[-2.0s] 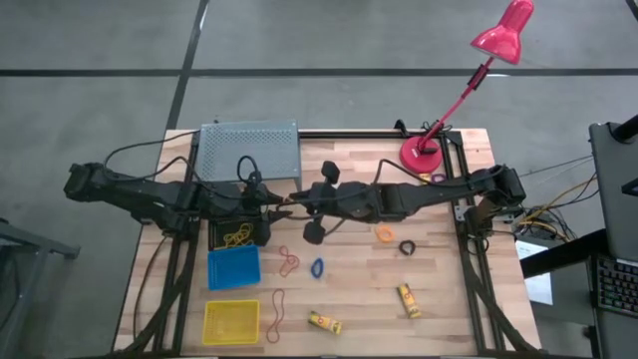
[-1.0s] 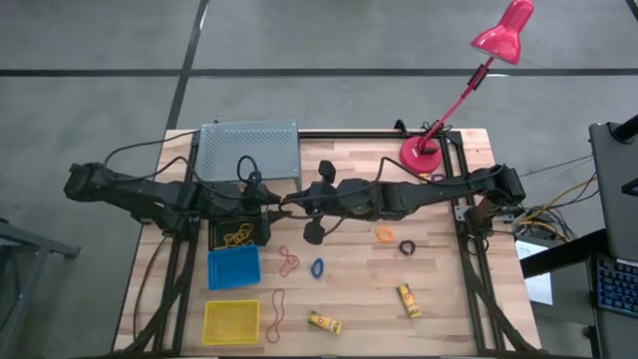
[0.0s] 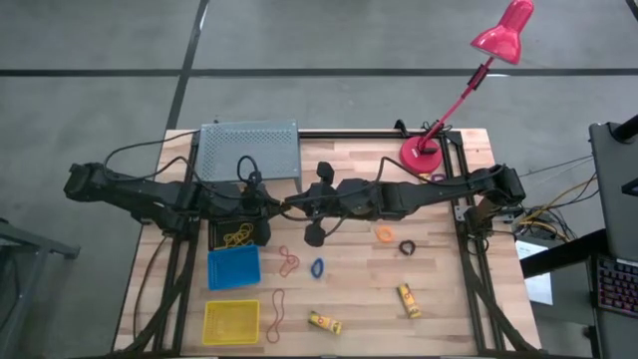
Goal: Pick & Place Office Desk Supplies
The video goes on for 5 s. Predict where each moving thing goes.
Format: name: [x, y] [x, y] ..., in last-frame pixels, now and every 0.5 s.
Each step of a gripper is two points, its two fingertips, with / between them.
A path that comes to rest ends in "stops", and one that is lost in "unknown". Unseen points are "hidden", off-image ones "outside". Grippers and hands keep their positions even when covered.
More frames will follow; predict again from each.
yellow rubber band: [282, 203] [283, 204] [283, 204] hidden hidden [244, 229] [244, 231] [244, 233] [243, 234] hidden [242, 235]
robot's left gripper: [291, 207]/[291, 207] [291, 207]/[291, 207] [291, 207]/[291, 207] [270, 200]/[270, 200] [230, 190]/[230, 190] [225, 219]/[225, 219] [228, 234]/[229, 234] [226, 231]/[232, 237] [234, 239]/[243, 247] [260, 230]/[265, 235] [290, 234]/[294, 241]
robot's right gripper: [287, 201]/[287, 200] [286, 207]/[287, 201] [286, 209]/[288, 197] [286, 206]/[289, 194] [287, 205]/[289, 195] [289, 206]/[291, 196] [289, 206]/[291, 197] [289, 206]/[291, 197] [290, 207]/[292, 198] [299, 208]/[300, 198] [329, 215]/[328, 208]

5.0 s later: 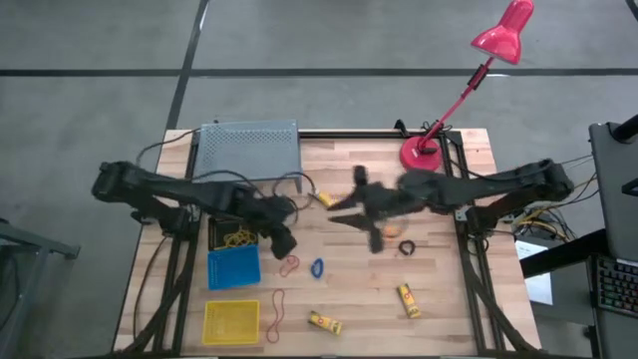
red rubber band: [289, 261] [289, 261] [289, 261] [289, 261] [289, 261] hidden hidden hidden [291, 260] [293, 254] [294, 248]
robot's left gripper: [290, 234]/[294, 241] [289, 245]/[294, 252] [286, 252]/[292, 259] [288, 248]/[292, 256] [289, 249]/[292, 258] [292, 251]/[293, 260] [287, 255]/[289, 264] [292, 256]/[293, 265] [293, 256]/[293, 260] [296, 256]/[296, 256] [292, 231]/[292, 232]
robot's right gripper: [329, 215]/[328, 208] [367, 201]/[367, 196] [375, 203]/[375, 199] [373, 212]/[373, 207] stops

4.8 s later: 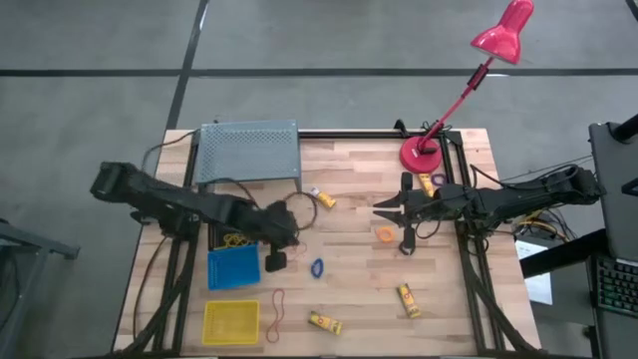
red rubber band: [294, 248] hidden [243, 227] [241, 230] [240, 232] [239, 232] hidden hidden [239, 232] stops
robot's left gripper: [298, 243]/[298, 243] [264, 211]/[264, 212] [233, 216]/[233, 216] [233, 239]/[233, 239] [233, 240]/[237, 243] [239, 226]/[245, 233] [236, 236]/[245, 239] [268, 270]/[279, 271] [273, 296]/[283, 301] [272, 307]/[280, 311] [279, 313]/[286, 316]

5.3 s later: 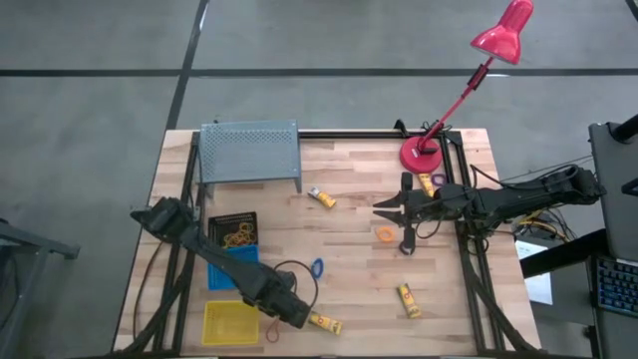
long red rubber band: [276, 315] [276, 315] [277, 314] [283, 304] [300, 268] [276, 246] [248, 220] [245, 225] [241, 230] [237, 234] [236, 237]
robot's left gripper: [278, 313]/[286, 316] [280, 313]/[285, 316] [283, 314]/[283, 314] [285, 301]/[285, 301] [298, 265]/[298, 265] [283, 237]/[283, 237] [251, 219]/[251, 219] [233, 222]/[233, 222] [229, 233]/[229, 233] [232, 235]/[235, 236] [228, 233]/[240, 235]

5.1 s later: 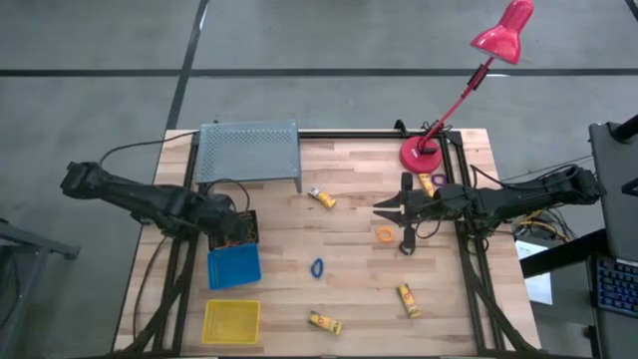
robot's left gripper: [230, 231]/[242, 233] [246, 222]/[256, 224] [259, 213]/[269, 220] [274, 212]/[283, 221] [282, 235]/[291, 242] [300, 248]/[308, 253] [311, 235]/[319, 241] [316, 218]/[320, 227] [324, 194]/[327, 203] [330, 179]/[337, 175] [320, 199]/[327, 193]

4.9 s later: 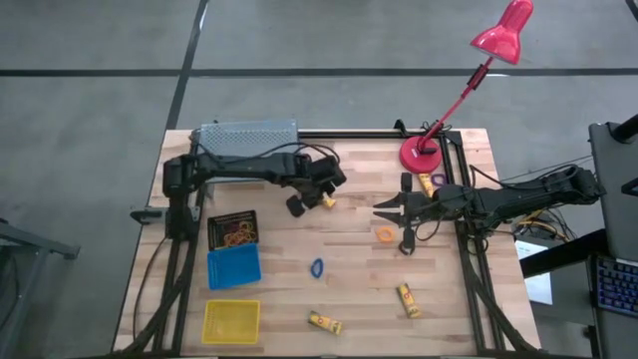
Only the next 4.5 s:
robot's left gripper: [323, 201]/[330, 195] [323, 195]/[329, 190] [323, 203]/[328, 197] [331, 204]/[338, 200] [340, 184]/[345, 189] [332, 193]/[330, 201] [329, 199]/[326, 207] [326, 195]/[324, 202] [324, 197]/[322, 203] [324, 202]/[323, 204]

